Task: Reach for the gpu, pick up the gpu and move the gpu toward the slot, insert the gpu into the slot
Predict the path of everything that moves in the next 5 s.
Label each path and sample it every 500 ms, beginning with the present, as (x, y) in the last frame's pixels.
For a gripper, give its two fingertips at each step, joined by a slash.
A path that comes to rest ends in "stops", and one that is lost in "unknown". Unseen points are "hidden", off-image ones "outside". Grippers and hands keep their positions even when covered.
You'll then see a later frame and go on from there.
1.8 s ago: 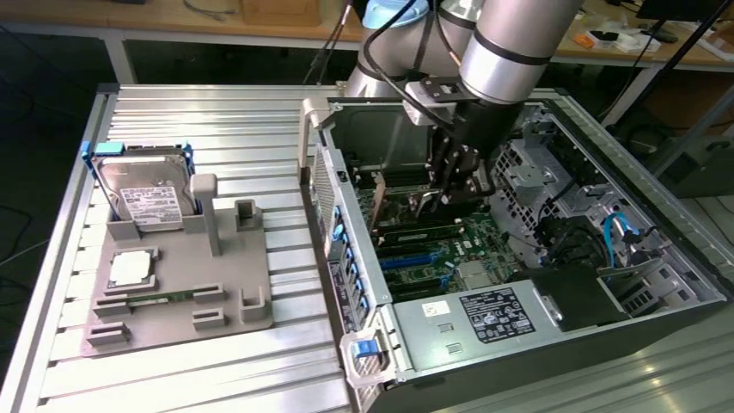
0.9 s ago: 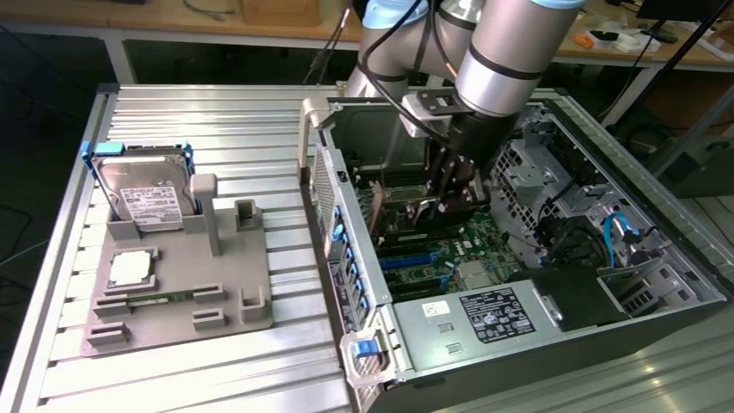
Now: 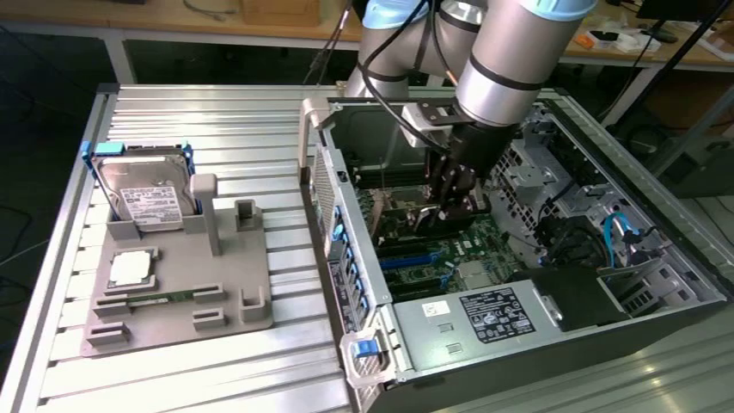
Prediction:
graphics card: (429, 221) (429, 225) (428, 226) (427, 226) (425, 229) (422, 232) (420, 235) (419, 237) (416, 238) stops
gripper: (432, 212)/(437, 222) (432, 215)/(437, 225) (431, 217)/(436, 227) (432, 217)/(436, 227) (433, 220)/(438, 230) (434, 223)/(438, 233) (430, 227)/(434, 237) (426, 230)/(430, 240) (422, 232)/(427, 242) stops

